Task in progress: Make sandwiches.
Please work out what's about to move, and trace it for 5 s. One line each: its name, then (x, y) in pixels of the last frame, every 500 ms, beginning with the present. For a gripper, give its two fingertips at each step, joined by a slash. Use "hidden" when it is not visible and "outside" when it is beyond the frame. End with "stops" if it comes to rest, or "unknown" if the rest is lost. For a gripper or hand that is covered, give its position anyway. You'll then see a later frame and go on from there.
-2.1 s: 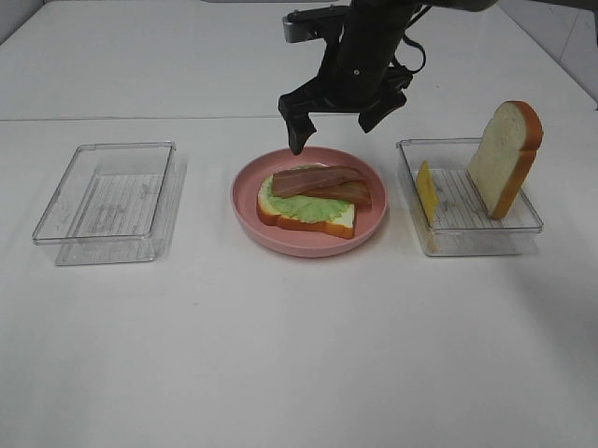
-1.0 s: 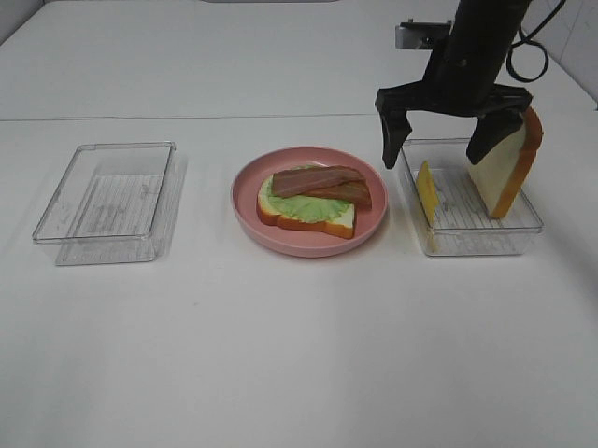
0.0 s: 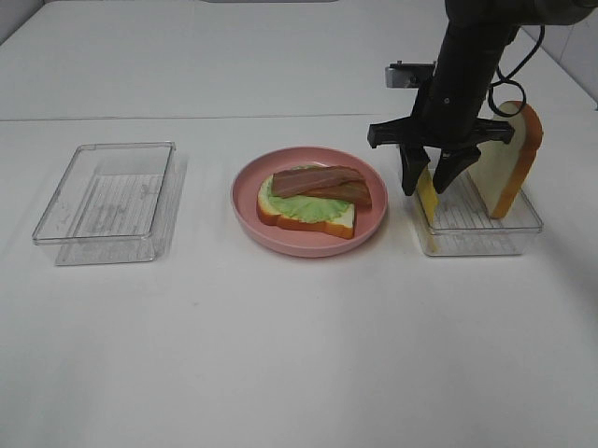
yellow cheese slice: (427, 192) (428, 193) (385, 178) (331, 159) (278, 140) (289, 168) (297, 186) (297, 189) stops
black robot gripper: (408, 194)/(438, 192) (415, 194)/(435, 191) (375, 173)/(392, 171) (325, 147)/(339, 145) (275, 121)/(286, 119) (294, 152)/(305, 148) (305, 171)/(316, 167) (365, 128)/(406, 126) (430, 82)/(503, 83) (477, 75)/(568, 79) (492, 117)/(566, 120)

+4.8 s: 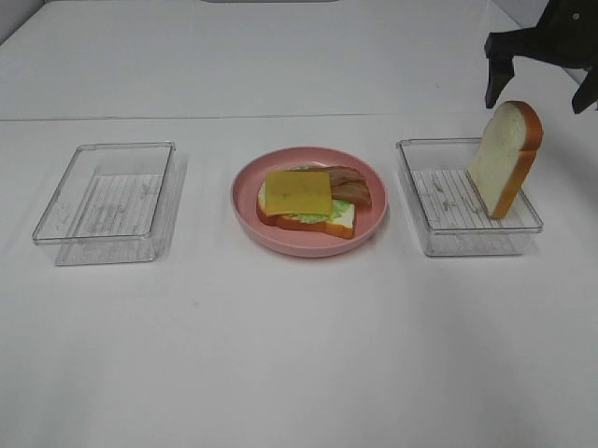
white bread slice: (505, 159) (504, 159) (492, 146) (433, 76) (339, 77) (294, 152) (294, 166) (295, 175) (301, 180) (306, 183) (306, 183)
black robot gripper: (489, 107)/(577, 113) (497, 131)/(550, 130) (493, 134)/(518, 129) (438, 55)/(462, 58) (344, 69)/(365, 77) (297, 142)/(318, 149) (297, 156)/(318, 162) (295, 159)/(329, 170) (330, 134)/(394, 140) (383, 118)/(459, 115) (476, 145)/(522, 142)

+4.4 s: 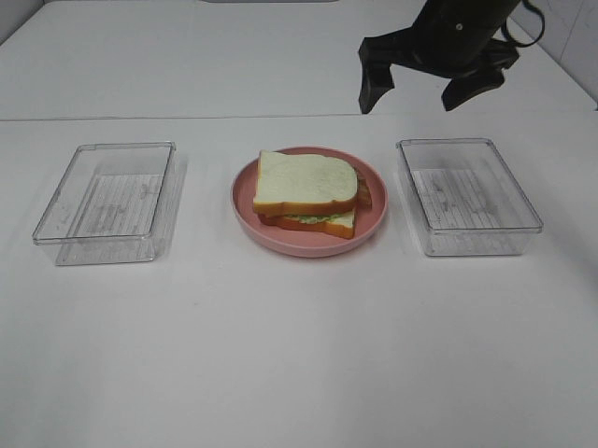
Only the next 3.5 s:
black robot gripper: (364, 113)/(447, 109) (457, 139)/(510, 136) (550, 166)/(573, 164) outside outside outside outside outside

